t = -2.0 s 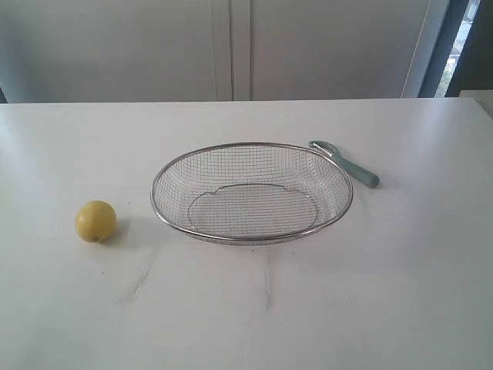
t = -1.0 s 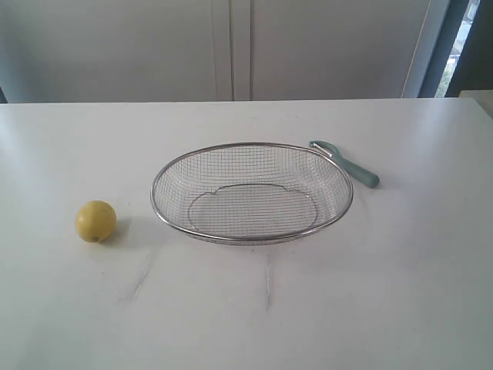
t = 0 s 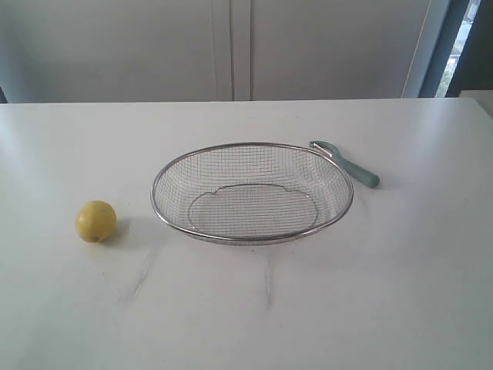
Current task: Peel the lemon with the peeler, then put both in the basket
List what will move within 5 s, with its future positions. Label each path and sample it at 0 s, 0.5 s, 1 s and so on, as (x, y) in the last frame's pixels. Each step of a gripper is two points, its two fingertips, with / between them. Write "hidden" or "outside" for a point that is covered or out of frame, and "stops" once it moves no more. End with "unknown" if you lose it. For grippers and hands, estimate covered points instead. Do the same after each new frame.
teal peeler: (344, 163) (344, 163) (344, 163) (344, 163) (344, 163) (344, 163) (344, 163) (344, 163) (347, 148) (351, 123) (355, 98)
robot's right gripper: outside outside outside outside (424, 122)/(424, 122) (395, 124)/(396, 124) (351, 152)/(373, 132) (346, 171)/(367, 153) (342, 180)/(362, 163) (349, 184)/(359, 177) (357, 120)/(370, 114)

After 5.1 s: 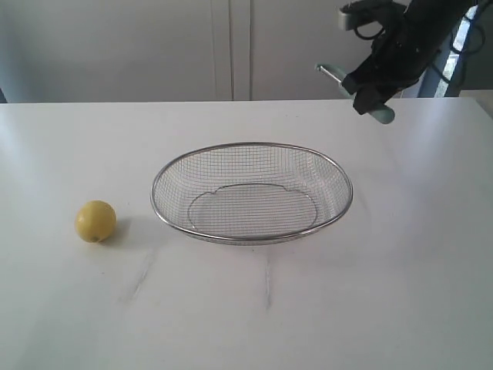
teal peeler: (356, 93) (362, 137) (362, 159) stops
robot's left gripper: outside outside outside outside outside outside outside outside outside (33, 184)/(36, 184) (87, 195)/(106, 200)
robot's right gripper: (357, 110)/(370, 104) (366, 137)/(380, 132) (364, 180)/(378, 175) stops

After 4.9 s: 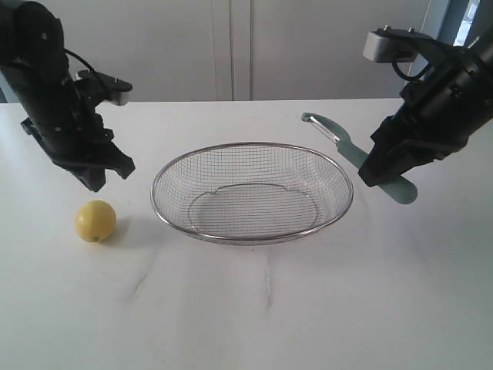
yellow lemon: (96, 221) (96, 221) (96, 221) (87, 220) (79, 180) (83, 176) (88, 162) (123, 157) (128, 150) (133, 144) (143, 138)
teal peeler: (360, 158) (360, 158) (360, 158) (360, 158) (360, 158) (360, 158) (360, 158) (359, 150) (344, 139) (311, 160) (268, 202)
robot's left gripper: (98, 186)/(102, 187) (56, 198)/(116, 204) (71, 223)/(129, 224) (79, 230)/(124, 230) (68, 178)/(109, 192) (74, 166)/(107, 194) (84, 151)/(118, 179) (131, 139)/(149, 188) (137, 132)/(155, 182) (140, 131)/(157, 180) (153, 116)/(170, 165)
robot's right gripper: (363, 179)/(377, 174) (363, 179)/(377, 174) (363, 179)/(377, 174) (363, 179)/(377, 174) (363, 179)/(377, 174) (363, 179)/(377, 174) (363, 179)/(377, 174) (361, 171)/(375, 166) (344, 158)/(358, 156) (319, 150)/(333, 152) (249, 253)/(264, 253)

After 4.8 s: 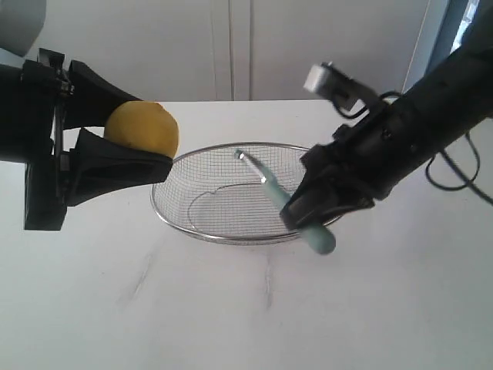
yellow lemon: (141, 136) (147, 140) (154, 148) (159, 156) stops
teal peeler: (285, 201) (242, 204) (209, 207) (197, 211) (196, 214) (196, 214) (196, 210) (197, 206) (200, 189) (206, 168) (221, 152)
robot's left gripper: (152, 117)/(169, 166) (152, 114)/(169, 164) (163, 135)/(182, 177) (165, 142)/(184, 182) (165, 142)/(184, 182) (165, 142)/(184, 182) (165, 142)/(184, 182) (165, 142)/(184, 181) stops
robot's right gripper: (283, 224)/(296, 224) (209, 207)/(224, 212) (187, 226)/(202, 232) (186, 225)/(201, 232) (186, 230)/(201, 236) (186, 231)/(200, 236) (185, 225)/(200, 231) (186, 224)/(201, 229) (189, 208)/(204, 214) (197, 196)/(212, 202) (211, 184)/(226, 184)

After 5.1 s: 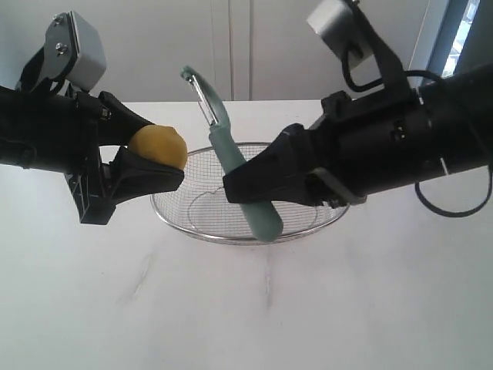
yellow lemon: (157, 153) (158, 155) (159, 156) (159, 156) (159, 156) (159, 156) (159, 156) (163, 164) (169, 163) stops
teal peeler: (233, 156) (270, 165) (256, 189) (203, 208) (209, 186) (218, 161) (242, 169) (304, 160) (280, 210) (211, 226) (205, 218)
robot's left gripper: (163, 139)/(183, 178) (163, 140)/(183, 179) (165, 142)/(184, 181) (165, 142)/(184, 181) (165, 142)/(184, 181) (165, 142)/(184, 181) (165, 142)/(184, 181) (171, 152)/(187, 193) (179, 151)/(192, 193) stops
robot's right gripper: (224, 189)/(241, 188) (301, 169)/(320, 166) (240, 217)/(257, 218) (184, 237)/(200, 240) (183, 221)/(199, 225) (208, 187)/(223, 191) (237, 197)/(252, 191) (305, 201)/(322, 189) (275, 239)/(292, 235) (204, 245)/(217, 249) (192, 239)/(204, 246)

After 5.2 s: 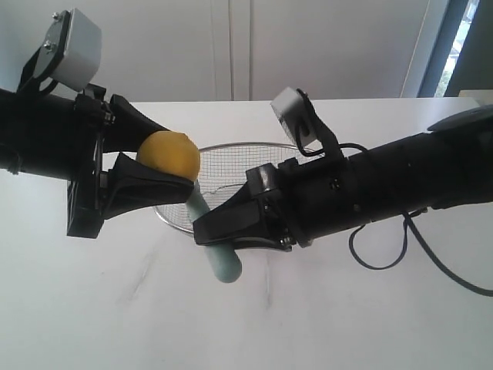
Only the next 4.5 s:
yellow lemon: (168, 160) (169, 159) (169, 160) (169, 159) (169, 158) (169, 158) (169, 156) (168, 156) (168, 159) (121, 184)
teal peeler: (203, 216) (213, 190) (244, 161) (247, 181) (248, 205) (205, 215) (205, 198) (214, 175) (265, 137) (314, 123)
robot's left gripper: (180, 149)/(193, 192) (180, 147)/(194, 190) (180, 147)/(193, 191) (180, 147)/(193, 191) (179, 146)/(193, 188) (179, 145)/(193, 188) (179, 145)/(193, 188) (179, 144)/(193, 187) (179, 145)/(193, 188) (147, 169)/(168, 200)
robot's right gripper: (194, 232)/(206, 239) (206, 214)/(218, 220) (231, 194)/(246, 195) (339, 207)/(360, 205) (257, 232)/(273, 236) (192, 236)/(208, 242) (190, 225)/(205, 230) (199, 208)/(216, 212) (225, 178)/(243, 178) (357, 158)/(379, 149)

